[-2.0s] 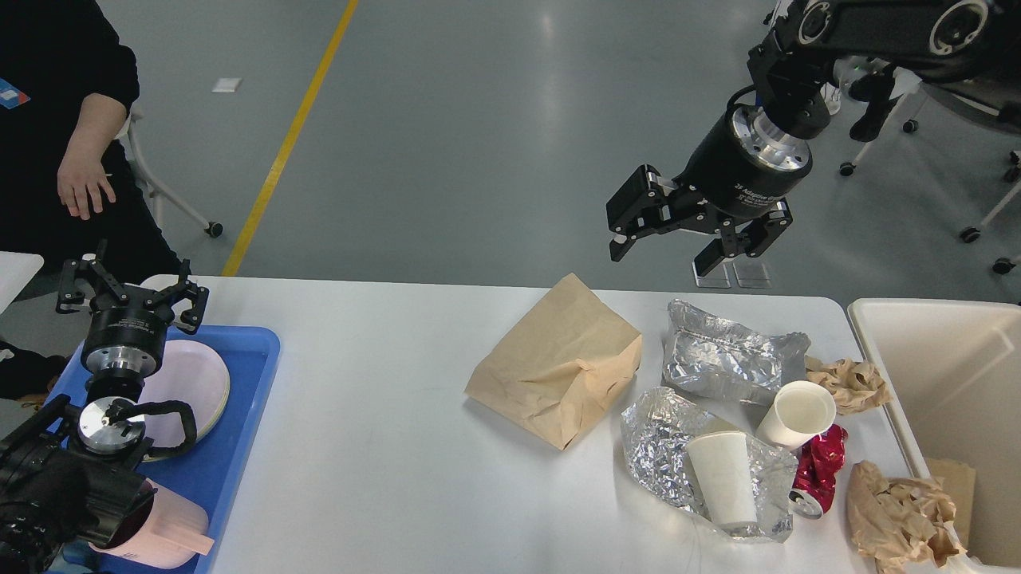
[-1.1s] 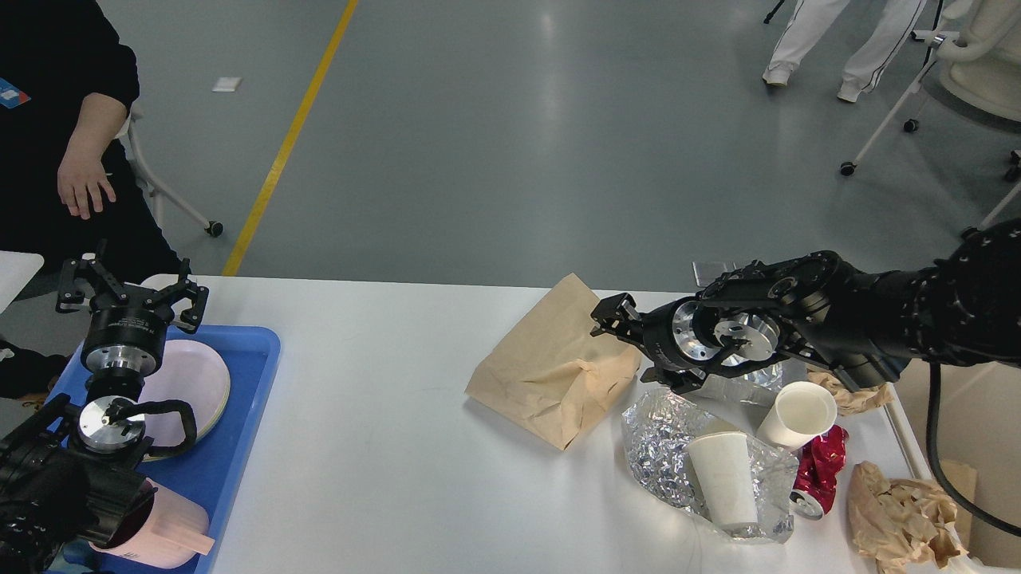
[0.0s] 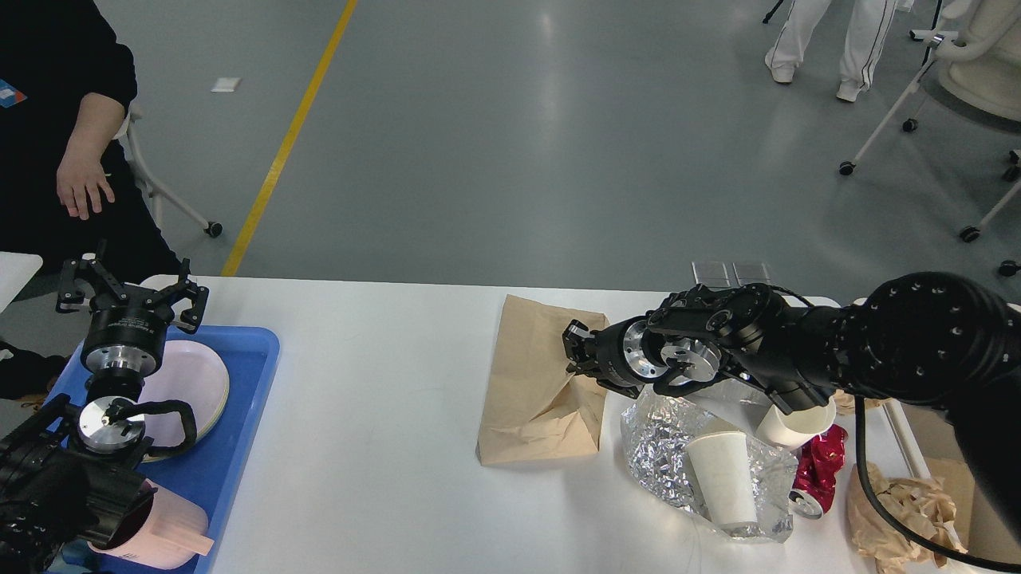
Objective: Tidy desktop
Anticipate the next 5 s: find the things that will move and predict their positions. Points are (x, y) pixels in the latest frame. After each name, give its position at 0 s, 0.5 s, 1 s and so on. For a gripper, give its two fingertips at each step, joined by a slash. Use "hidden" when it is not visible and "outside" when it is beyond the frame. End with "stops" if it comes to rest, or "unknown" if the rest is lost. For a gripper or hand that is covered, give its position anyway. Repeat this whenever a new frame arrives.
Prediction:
flat brown paper bag: (542, 381) (585, 272) (665, 156) (930, 213) (979, 415) (964, 492) (944, 495) stops
robot's right gripper: (570, 368)/(570, 368) (581, 307)/(581, 307) (699, 96)/(699, 96) (971, 196)/(971, 196) (1019, 371)/outside (946, 322)/(985, 380) (775, 193)/(830, 232) (680, 191)/(751, 217) (732, 306)/(800, 334) (770, 387)/(836, 419) (805, 418)/(858, 446)

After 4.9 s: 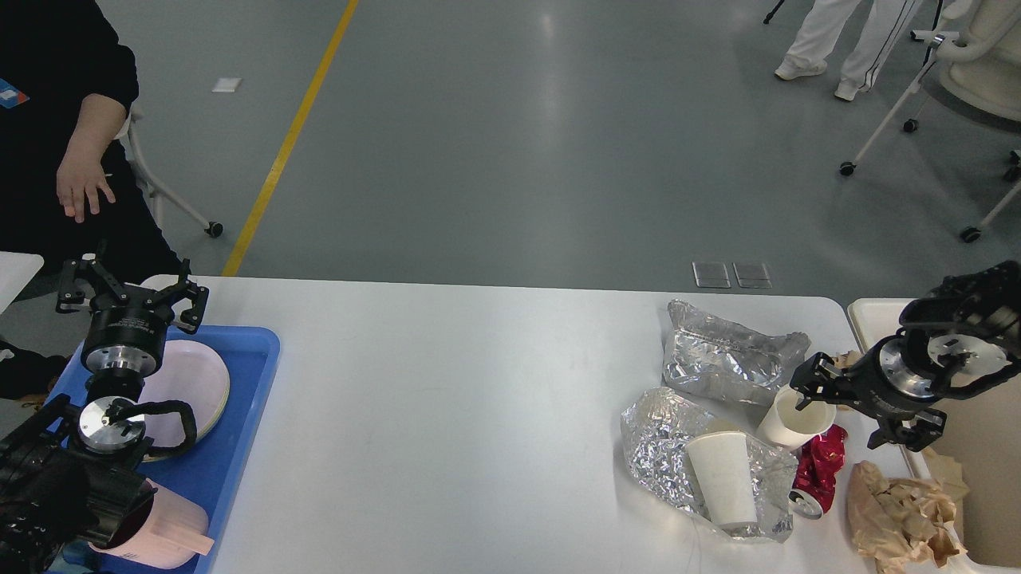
white paper cup: (796, 416) (799, 422) (796, 396) (802, 253) (855, 169) (980, 306) (976, 401) (929, 439) (922, 445) stops
robot's right gripper: (799, 409)/(859, 440) (832, 447)/(832, 447) (820, 416)/(820, 416) (826, 250)/(826, 250) (877, 163)/(877, 163) outside (998, 374)/outside (885, 267)/(932, 318) (753, 166)/(813, 210) (650, 178)/(728, 188) (643, 198)/(724, 207)

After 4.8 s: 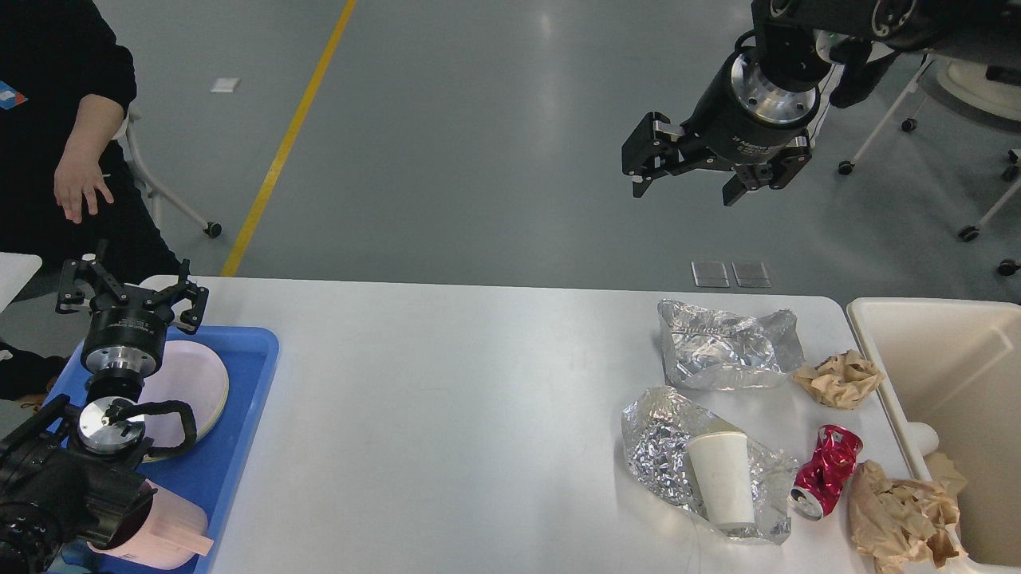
crumpled foil tray: (729, 346) (729, 346) (729, 346) (729, 346) (729, 346) (733, 347) (727, 350) (718, 332) (723, 197) (749, 100) (854, 236)
robot's right gripper: (636, 192)/(718, 199) (694, 277)/(764, 303) (750, 335)/(802, 379) (761, 334)/(807, 380) (769, 357)/(809, 405) (766, 372)/(802, 419) (773, 407)/(773, 408) (748, 394)/(748, 394) (774, 294)/(774, 294) (796, 154)/(796, 154) (980, 327)/(980, 327)

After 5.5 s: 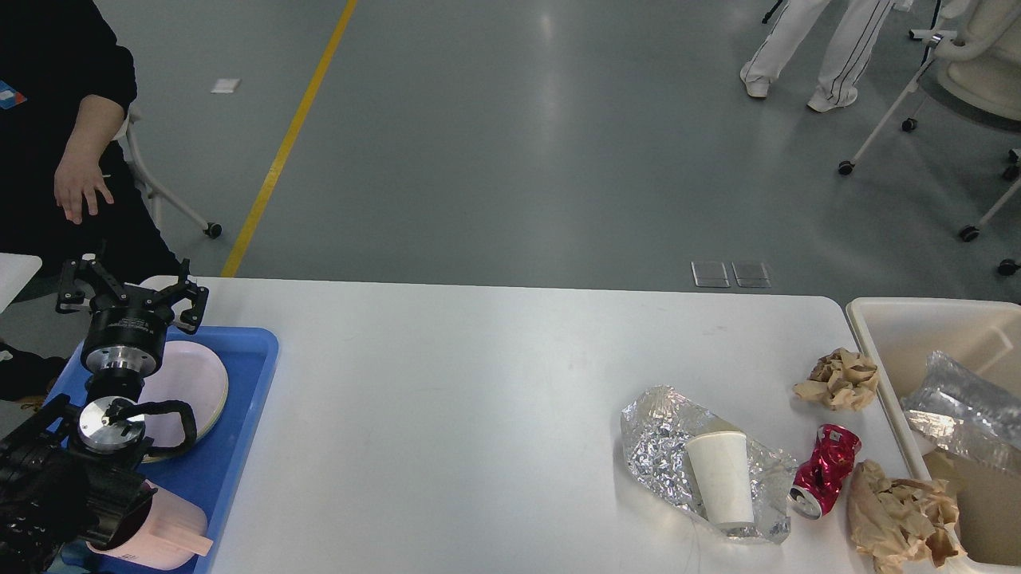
crumpled foil tray: (970, 413) (955, 452) (948, 454) stops
crushed red can: (828, 474) (828, 474) (828, 474) (828, 474) (828, 474) (828, 474) (828, 474) (828, 474) (827, 474) (813, 456) (822, 328)
crumpled foil sheet: (705, 464) (705, 464) (705, 464) (705, 464) (705, 464) (705, 464) (705, 464) (705, 464) (705, 464) (692, 459) (682, 455)
white paper cup: (723, 478) (723, 478) (723, 478) (723, 478) (723, 478) (723, 478) (723, 478) (723, 478) (723, 478) (712, 472) (700, 459)
robot's right gripper: outside (979, 321)/outside (784, 251)/(845, 288) (696, 208)/(774, 239) (761, 299)/(833, 331) (794, 412)/(863, 451) (792, 449)/(855, 491) (800, 448)/(861, 491) (807, 460)/(841, 484) (812, 469)/(812, 469) (817, 341)/(817, 341)

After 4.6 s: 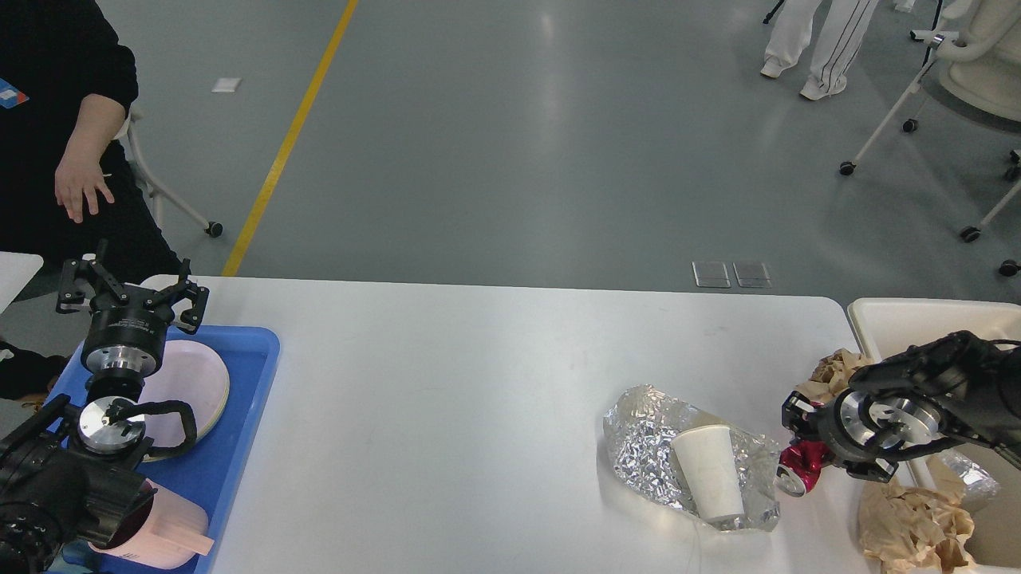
crushed red can: (810, 451) (825, 298) (862, 188) (986, 348) hidden hidden hidden hidden hidden hidden hidden
small brown paper ball: (836, 381) (830, 376) (828, 394) (824, 413) (823, 416) (823, 416) (823, 416) (823, 416) (823, 416) (831, 418) (836, 413)
robot's right gripper: (806, 454)/(806, 454) (816, 301)/(816, 301) (851, 172)/(852, 174) (998, 319)/(1018, 342) (1006, 373)/outside (855, 263)/(905, 313) (699, 230)/(777, 256) (731, 239)/(809, 266) (830, 364)/(897, 401) (813, 388)/(871, 429) (802, 405)/(858, 445)

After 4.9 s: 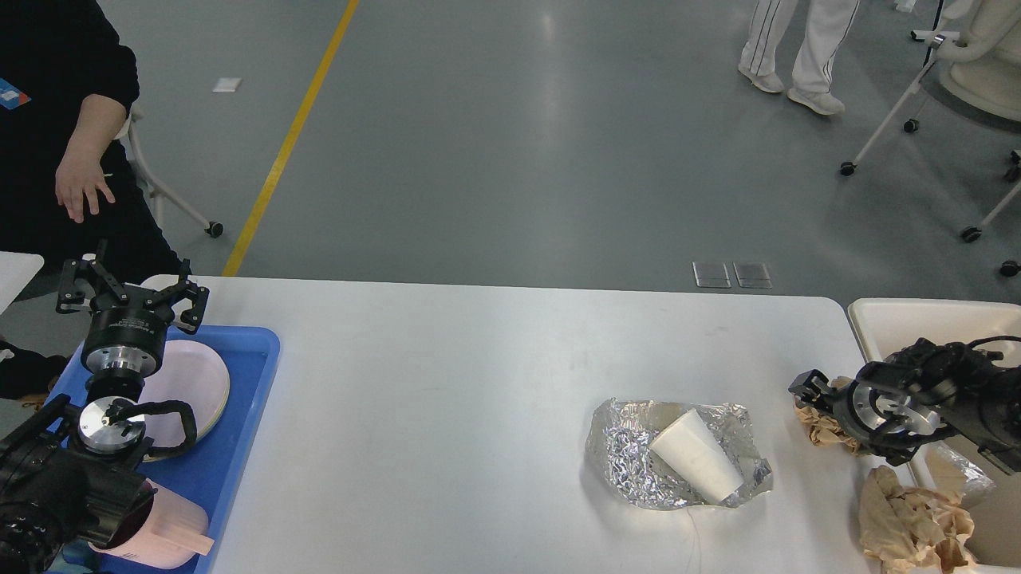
small brown paper ball: (834, 415) (848, 403) (862, 391) (885, 368) (812, 236) (837, 159) (986, 260) (986, 469) (976, 532) (976, 549) (976, 555)
robot's right gripper: (803, 406)/(859, 446) (819, 398)/(859, 427) (829, 428)/(829, 428) (857, 396)/(857, 396) (793, 268)/(793, 268) (779, 181)/(779, 181) (964, 284)/(991, 306) (999, 384)/outside (912, 291)/(967, 340) (759, 257)/(835, 278) (725, 258)/(816, 268)

